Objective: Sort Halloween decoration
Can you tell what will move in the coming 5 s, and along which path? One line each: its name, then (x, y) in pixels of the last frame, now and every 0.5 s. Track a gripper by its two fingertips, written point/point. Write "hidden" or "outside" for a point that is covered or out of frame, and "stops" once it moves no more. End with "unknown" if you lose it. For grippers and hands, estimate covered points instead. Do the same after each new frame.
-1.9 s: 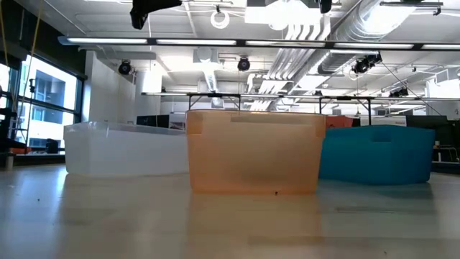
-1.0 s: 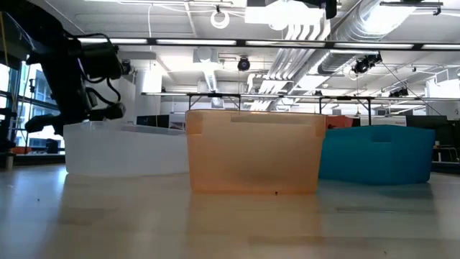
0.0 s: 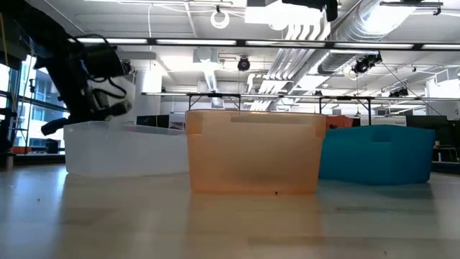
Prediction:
robot's left gripper: (108, 149)/(108, 149) (157, 22)/(157, 22) outside outside (299, 59)/(299, 59) (321, 129)/(322, 129) (315, 133)/(320, 131) (294, 78)/(301, 63) (233, 5)/outside outside outside
robot's right gripper: outside/(282, 0) outside outside outside outside outside outside outside outside outside outside

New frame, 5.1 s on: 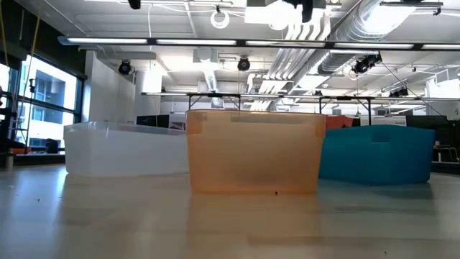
robot's right gripper: outside (277, 84)/(292, 88) (317, 141)/(332, 144) (315, 164)/(331, 166) (322, 167)/(331, 167) (288, 93)/(289, 93) outside (295, 11)/(295, 12) (358, 127)/(358, 127) (360, 160)/(360, 161) (325, 116)/(322, 124)

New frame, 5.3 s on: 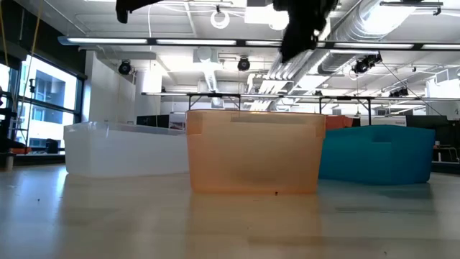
robot's left gripper: outside (167, 2)/outside (203, 77)/(209, 72) (212, 147)/(218, 143) (220, 152)/(226, 150) (218, 160)/(223, 159) (213, 161)/(218, 161) (219, 147)/(219, 147) (217, 117)/(217, 117) (208, 150)/(216, 146) (211, 165)/(222, 162)
robot's right gripper: (280, 52)/(282, 62) (273, 5)/(277, 23) outside/(278, 14) outside/(279, 16) (276, 0)/(281, 19) (274, 6)/(279, 23) (266, 13)/(273, 30) stops

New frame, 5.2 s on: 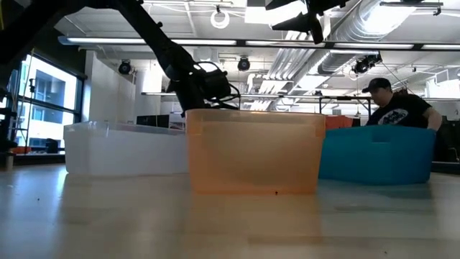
robot's left gripper: (211, 164)/(221, 162) (211, 127)/(211, 127) (202, 130)/(204, 128) (212, 150)/(218, 150) (210, 165)/(215, 165) (206, 141)/(206, 141) (205, 71)/(205, 71) outside outside (271, 19)/(271, 19) (332, 117)/(332, 117)
robot's right gripper: (266, 11)/(272, 28) (266, 11)/(272, 28) (266, 12)/(273, 29) (267, 14)/(273, 30) (268, 17)/(275, 33) (268, 19)/(276, 35) (268, 18)/(275, 34) outside/(267, 16) outside outside outside

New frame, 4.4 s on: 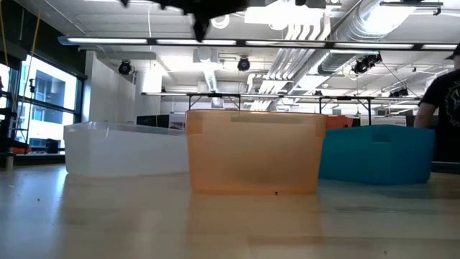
robot's left gripper: (247, 6)/(247, 6) (328, 108)/(328, 108) (317, 136)/(321, 134) (313, 122)/(324, 113) (312, 123)/(320, 117) (311, 122)/(320, 117) (319, 114)/(328, 108) (322, 114)/(331, 106) (248, 66)/(254, 55) (201, 47)/(205, 27) (180, 24)/(184, 10)
robot's right gripper: outside outside outside outside (313, 2)/(316, 23) (346, 92)/(356, 103) (328, 109)/(328, 110) (315, 97)/(315, 97) (304, 23)/(304, 23) (290, 48)/(290, 48) (251, 97)/(251, 98)

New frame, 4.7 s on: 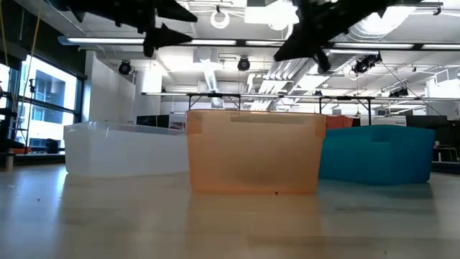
small toy spider: hidden hidden hidden hidden hidden hidden (244, 105) (262, 75) (281, 44) (317, 65) (356, 109)
robot's left gripper: (193, 39)/(197, 21) (179, 26)/(182, 12) (181, 28)/(182, 12) (180, 29)/(182, 11) (180, 29)/(182, 10) (180, 29)/(182, 10) (180, 29)/(182, 10) (181, 19)/outside (181, 21)/(182, 2) (181, 24)/(182, 6) (180, 26)/(183, 8)
robot's right gripper: (274, 61)/(274, 61) (235, 117)/(239, 120) (234, 153)/(243, 154) (237, 161)/(243, 160) (238, 170)/(243, 168) (217, 136)/(217, 136) (244, 99)/(244, 99) (285, 35)/(285, 35) (287, 26)/(287, 26) (306, 44)/(306, 44) (354, 118)/(354, 118)

